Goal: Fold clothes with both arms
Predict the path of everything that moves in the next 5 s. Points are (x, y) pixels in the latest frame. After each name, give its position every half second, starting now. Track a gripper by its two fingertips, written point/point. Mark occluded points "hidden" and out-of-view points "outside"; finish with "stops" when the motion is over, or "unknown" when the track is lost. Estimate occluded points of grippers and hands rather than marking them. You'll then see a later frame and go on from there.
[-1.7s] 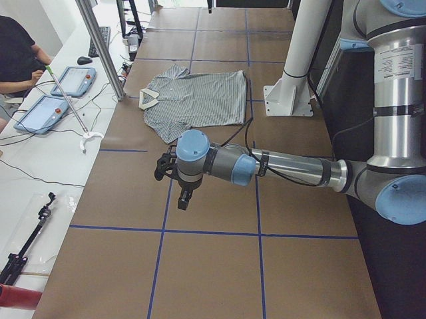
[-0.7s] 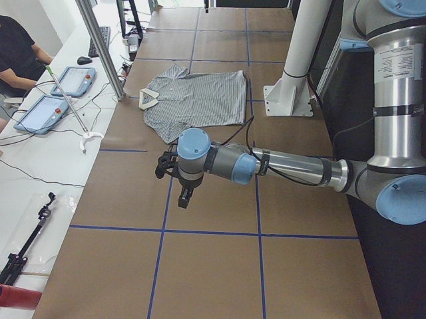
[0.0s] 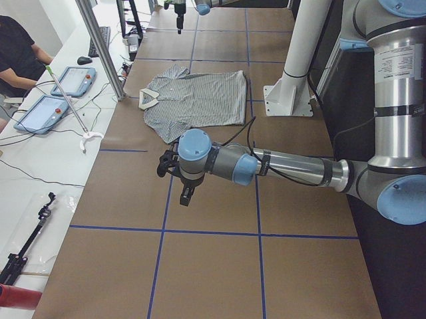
robot's left gripper: (187, 201)/(195, 180) (186, 200)/(194, 178) (186, 197)/(195, 176) (186, 196)/(195, 175) (186, 196)/(195, 175) (186, 194)/(195, 173) (184, 191)/(194, 170) (173, 179)/(183, 159) (164, 143)/(170, 125) (160, 142)/(163, 128) (160, 145)/(163, 134)
robot's right gripper: (181, 35)/(183, 31) (173, 60)/(178, 55) (174, 66)/(179, 62) (176, 68)/(178, 65) (174, 67)/(174, 67) (171, 77)/(171, 77) (168, 85)/(168, 85) (164, 87)/(167, 83) (171, 76)/(175, 71) (182, 66)/(186, 62) (184, 66)/(187, 62)

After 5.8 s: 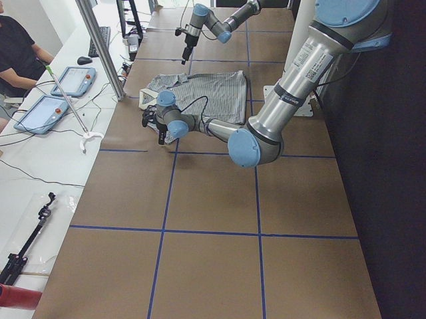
robot's left gripper: (163, 145)/(165, 136) (164, 145)/(165, 139) (166, 139)/(166, 139) (170, 123)/(170, 123) (165, 112)/(165, 112) (162, 111)/(162, 110) (163, 110)/(163, 107) (180, 106)/(181, 95) (189, 107)/(189, 95) stops
robot's right gripper: (183, 66)/(187, 62) (183, 65)/(187, 62) (184, 65)/(187, 62) (184, 65)/(188, 62) (184, 66)/(188, 62) (185, 67)/(188, 63) (185, 67)/(189, 63) (202, 63)/(206, 60) (224, 64)/(230, 61) (235, 72)/(241, 69) (236, 73)/(243, 70)

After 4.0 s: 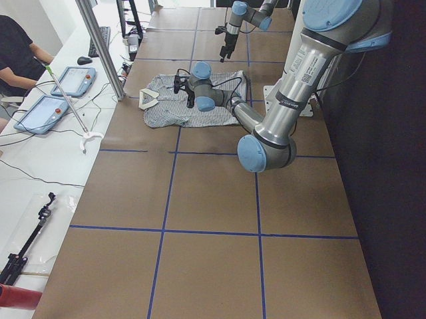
robot's left gripper: (189, 107)/(189, 95) (189, 108)/(189, 96) (189, 108)/(189, 97) (189, 108)/(190, 97) (189, 108)/(190, 97) (189, 107)/(190, 95) (207, 105)/(206, 93) (233, 120)/(230, 109) (242, 124)/(239, 113) (244, 125)/(241, 116) (244, 126)/(241, 118)
robot's right gripper: (224, 65)/(230, 61) (235, 73)/(242, 69) (236, 73)/(243, 70) (238, 74)/(244, 70) (241, 74)/(242, 73) (243, 73)/(243, 73) (240, 69)/(240, 69) stops

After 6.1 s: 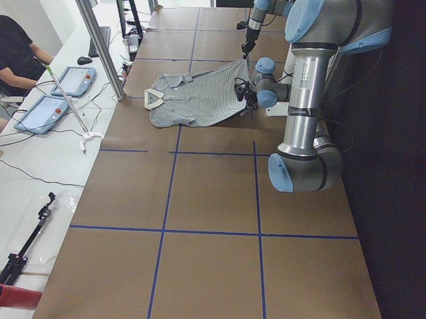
striped polo shirt: (198, 97) (192, 98) (186, 100) (182, 100) (181, 100) (180, 100) (180, 100) (180, 100) (180, 100) (180, 100) (185, 97)
robot's left gripper: (247, 109)/(247, 109) (238, 100)/(238, 100) (204, 105)/(204, 104) (179, 116)/(179, 116) (171, 122)/(171, 121) (170, 124)/(170, 119) (170, 118)/(170, 109) stops
robot's right gripper: (244, 60)/(245, 60) (236, 50)/(236, 50) (207, 57)/(207, 57) (183, 63)/(183, 63) (174, 67)/(175, 67) (171, 70)/(174, 68) (176, 67)/(182, 65) (194, 70)/(200, 67) (201, 75)/(207, 71) (204, 76)/(209, 73) (206, 75)/(206, 75)

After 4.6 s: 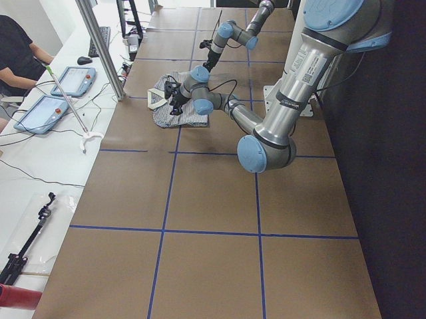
striped polo shirt: (180, 100) (186, 97) (193, 93) (212, 89) (231, 85) (239, 83) (239, 84) (238, 84) (238, 84) (229, 89) (217, 95)
robot's left gripper: (172, 115)/(171, 106) (171, 115)/(171, 107) (172, 115)/(171, 106) (173, 110)/(172, 101) (186, 106)/(185, 96) (216, 110)/(214, 102) (230, 113)/(227, 106) (232, 115)/(230, 108) (230, 115)/(228, 110) (222, 111)/(222, 111) (185, 110)/(185, 110)
robot's right gripper: (204, 76)/(209, 73) (206, 75)/(206, 75) (226, 66)/(227, 66) (268, 62)/(268, 62) (272, 61)/(275, 58) (233, 53)/(241, 51) (216, 52)/(223, 50) stops

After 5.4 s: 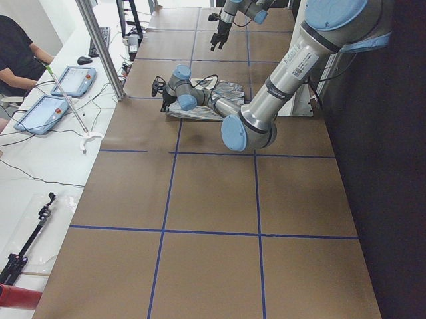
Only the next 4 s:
robot's left gripper: (163, 112)/(163, 112) (156, 113)/(156, 109) (168, 113)/(170, 106) (176, 114)/(178, 107) stops
robot's right gripper: (213, 52)/(220, 50) (210, 54)/(218, 53) (206, 70)/(213, 66) (216, 84)/(219, 78) (229, 90)/(227, 83) (236, 93)/(232, 88) (242, 97)/(237, 92) (244, 99)/(239, 94) (242, 99)/(240, 97)

